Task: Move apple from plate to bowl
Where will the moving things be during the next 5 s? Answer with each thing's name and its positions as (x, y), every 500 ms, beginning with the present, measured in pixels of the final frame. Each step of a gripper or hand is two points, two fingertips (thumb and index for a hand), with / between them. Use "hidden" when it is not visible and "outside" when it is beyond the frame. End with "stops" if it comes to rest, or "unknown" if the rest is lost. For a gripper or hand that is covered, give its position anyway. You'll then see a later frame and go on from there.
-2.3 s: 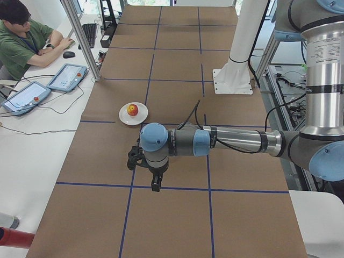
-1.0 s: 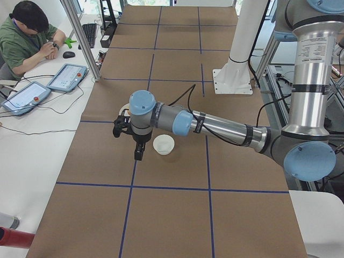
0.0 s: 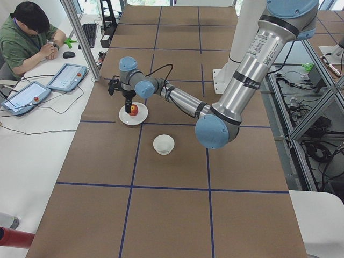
red-yellow apple: (132, 110) (132, 110) (132, 110) (132, 110) (132, 110) (131, 109) (133, 112) (142, 123) (151, 133) (158, 142) (159, 142)
human hand on the left: (53, 45)/(55, 49) (53, 45)/(55, 49) (53, 45)/(55, 49) (53, 45)/(55, 49) (40, 42)/(44, 42) (31, 40)/(38, 37) (31, 42)/(38, 42) (31, 42)/(37, 42) (32, 43)/(37, 43) (33, 41)/(38, 41) (38, 32)/(41, 30)
robot's left gripper: (129, 113)/(131, 101) (130, 111)/(131, 99) (129, 114)/(130, 103) (131, 116)/(132, 106) (133, 118)/(134, 107) (131, 115)/(132, 107) (136, 120)/(137, 111) (155, 145)/(157, 134) (157, 151)/(157, 140) (160, 149)/(160, 139) (161, 147)/(161, 136)

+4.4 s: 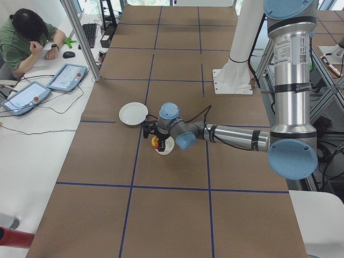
human hand on the left: (32, 43)/(37, 43) (37, 33)/(40, 32) (42, 24)/(43, 21) (46, 20)/(47, 17) (49, 31)/(51, 31) (52, 43)/(55, 46) (53, 45)/(56, 49) stops
robot's left gripper: (159, 150)/(159, 139) (161, 147)/(161, 137) (162, 150)/(162, 139) (163, 150)/(163, 139) (163, 147)/(163, 133) (157, 150)/(159, 136) (149, 175)/(154, 159) (155, 192)/(160, 173) (157, 190)/(162, 169) (155, 190)/(161, 170) (154, 189)/(160, 169)

